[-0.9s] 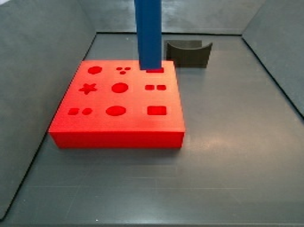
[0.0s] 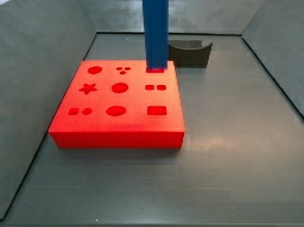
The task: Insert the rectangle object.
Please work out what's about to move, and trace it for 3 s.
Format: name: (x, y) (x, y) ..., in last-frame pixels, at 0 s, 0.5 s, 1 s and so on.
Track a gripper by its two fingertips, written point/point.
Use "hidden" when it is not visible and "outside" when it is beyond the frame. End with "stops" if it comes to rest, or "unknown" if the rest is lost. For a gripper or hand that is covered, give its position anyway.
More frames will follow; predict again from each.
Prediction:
blue rectangular peg: (156, 17) (169, 33) (171, 49) (166, 60) (161, 66) (158, 74) (156, 85)
robot gripper: outside (159, 13)/(192, 9) (155, 25)/(188, 22) (151, 40)/(182, 37) (146, 46)/(177, 44) (143, 54)/(174, 52) (142, 66)/(171, 65)

